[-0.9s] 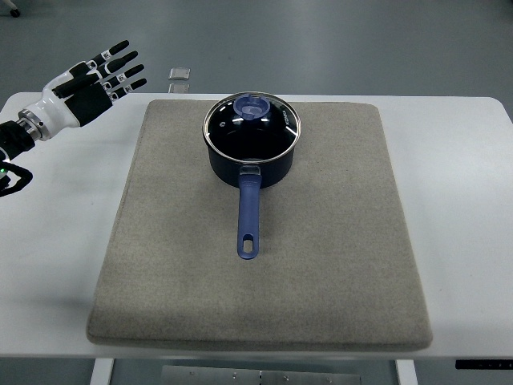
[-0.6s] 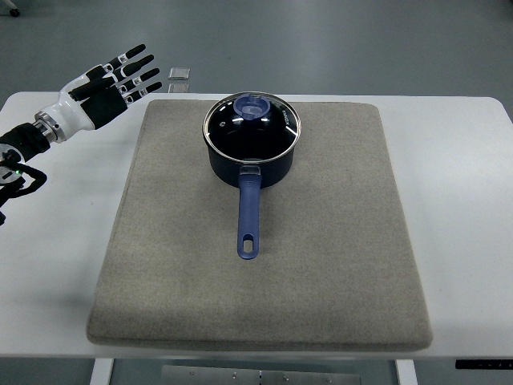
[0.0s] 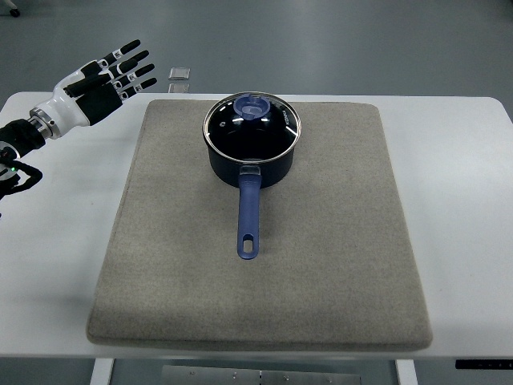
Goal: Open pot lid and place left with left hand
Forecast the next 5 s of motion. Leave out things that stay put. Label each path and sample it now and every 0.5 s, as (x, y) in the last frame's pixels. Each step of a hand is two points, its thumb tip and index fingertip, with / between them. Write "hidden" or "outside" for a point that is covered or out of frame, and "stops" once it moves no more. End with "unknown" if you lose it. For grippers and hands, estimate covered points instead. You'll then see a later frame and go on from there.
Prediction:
glass pot lid with blue knob: (252, 128) (252, 128) (252, 128) (252, 128) (252, 128) (252, 128) (252, 128) (252, 128) (250, 129) (245, 126) (228, 109)
left five-fingered robot hand: (135, 62)/(139, 43) (154, 80)/(157, 43) (175, 94)/(187, 42) (209, 112)/(241, 60) (242, 122)/(286, 71) (240, 128)/(287, 79) (239, 130)/(281, 89) (238, 131)/(276, 99) (240, 129)/(270, 100) (237, 124)/(263, 98) (220, 107)/(244, 84)

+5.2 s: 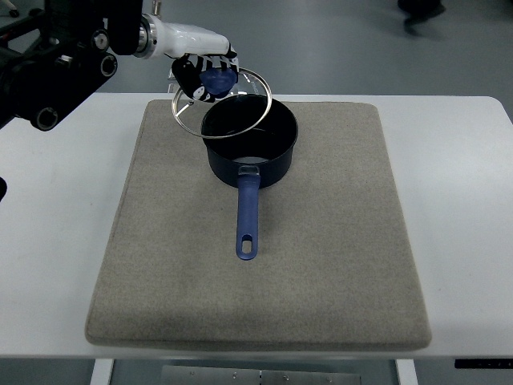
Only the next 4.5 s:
glass pot lid with blue knob: (222, 103) (128, 90) (138, 137) (153, 148) (153, 149) stops
left five-fingered robot hand: (214, 100)/(236, 79) (118, 86)/(139, 64) (130, 135)/(148, 114) (145, 144)/(163, 121) (147, 135)/(163, 100) (149, 125)/(162, 79) (145, 104)/(150, 52) (113, 38)/(98, 6) (91, 7)/(81, 0) (87, 16)/(84, 1)

